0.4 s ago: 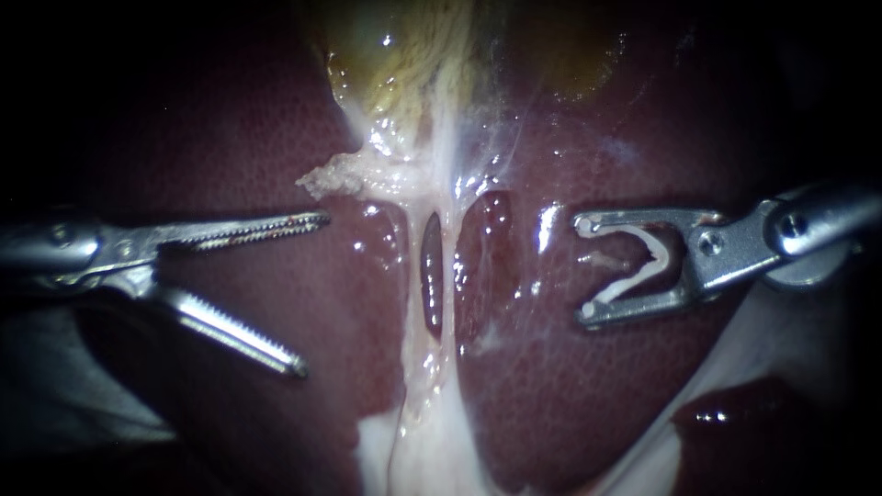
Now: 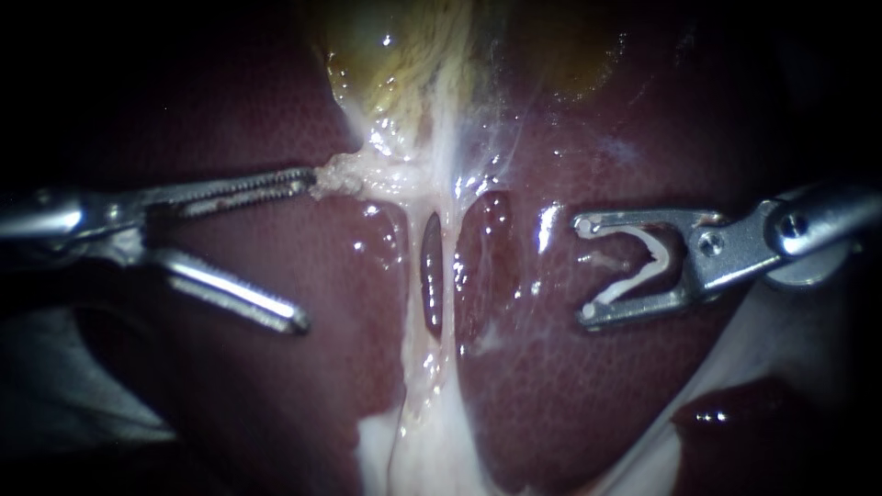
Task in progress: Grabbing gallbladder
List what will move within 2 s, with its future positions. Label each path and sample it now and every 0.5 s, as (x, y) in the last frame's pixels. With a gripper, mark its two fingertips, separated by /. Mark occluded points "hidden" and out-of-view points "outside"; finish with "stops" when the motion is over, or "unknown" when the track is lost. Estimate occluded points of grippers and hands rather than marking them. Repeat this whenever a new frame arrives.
yellow-green gallbladder: (407, 80) (407, 80) (407, 82) (400, 76) (390, 66)
left gripper: (316, 176)/(305, 325) (335, 127)/(338, 245) (358, 168)/(359, 210) (338, 161)/(340, 173) (291, 121)/(294, 135)

